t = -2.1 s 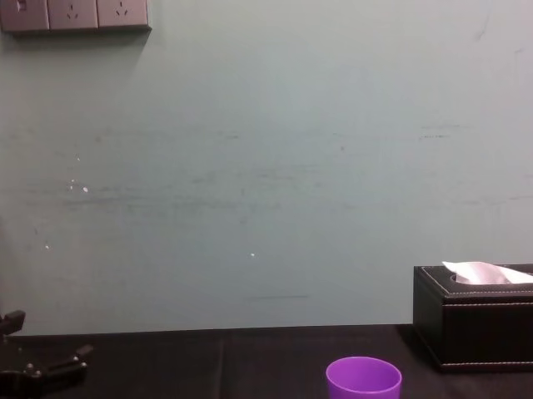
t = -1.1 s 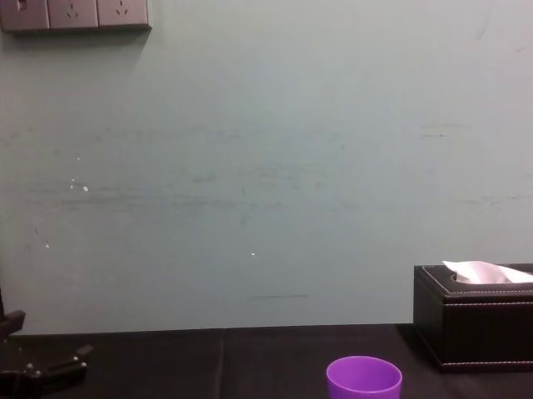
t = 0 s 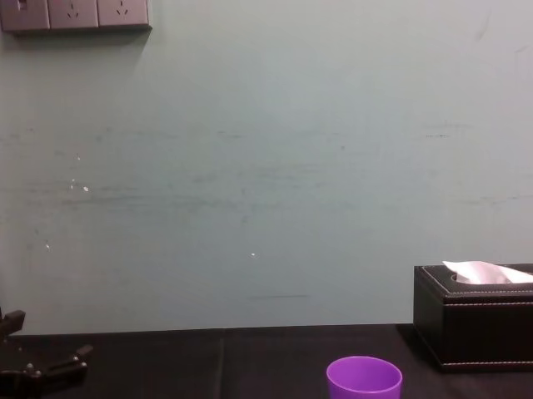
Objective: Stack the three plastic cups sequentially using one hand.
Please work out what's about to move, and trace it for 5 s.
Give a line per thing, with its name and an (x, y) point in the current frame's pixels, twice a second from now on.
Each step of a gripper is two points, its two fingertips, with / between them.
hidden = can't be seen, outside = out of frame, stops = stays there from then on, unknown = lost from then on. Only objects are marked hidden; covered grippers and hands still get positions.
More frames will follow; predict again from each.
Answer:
blue plastic cup: hidden hidden (448, 342) (423, 333) (391, 322) (374, 328) (366, 331) (365, 335) (364, 340) (365, 381) (365, 390)
right gripper: outside outside (405, 342)/(465, 313) (381, 332)/(439, 304) (351, 320)/(406, 293) (335, 327)/(387, 300) (326, 329)/(378, 302) (326, 334)/(377, 307) (326, 339)/(376, 311) (321, 342)/(375, 312) (331, 339)/(387, 307)

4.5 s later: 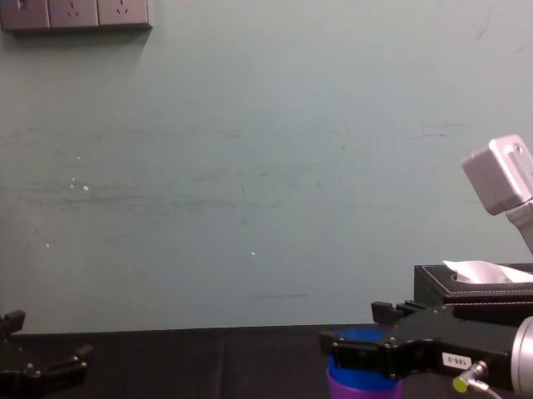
blue plastic cup: (365, 381) (365, 390) (365, 396) stops
right gripper: (321, 342)/(375, 312) (331, 339)/(387, 307) (336, 337)/(394, 304) outside outside outside outside outside outside outside outside

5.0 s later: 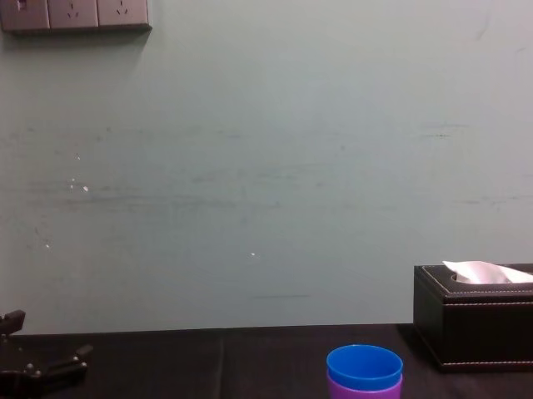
lime green plastic cup: hidden hidden (363, 397) (367, 373) (367, 332) (360, 309) (355, 309) (356, 309) (360, 312) (361, 322) (359, 327)
right gripper: outside outside outside (335, 368)/(389, 323) (333, 338)/(385, 297) (327, 311)/(375, 276) (323, 310)/(369, 277) (325, 310)/(370, 278) (329, 313)/(374, 282) (329, 323)/(374, 292) (327, 328)/(371, 297)

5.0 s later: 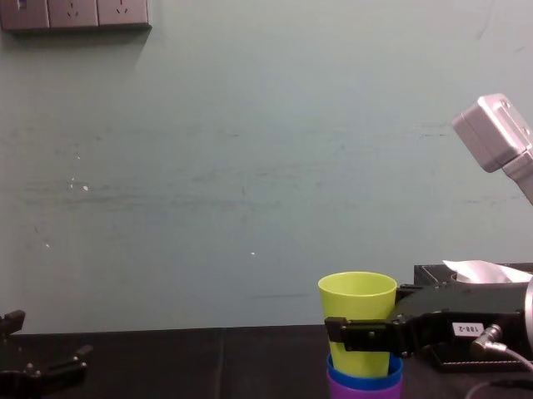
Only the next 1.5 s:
lime green plastic cup: (359, 327) (365, 384) stops
right gripper: (327, 328)/(371, 297) (324, 332)/(376, 297) (342, 325)/(393, 292) (448, 345)/(493, 309)

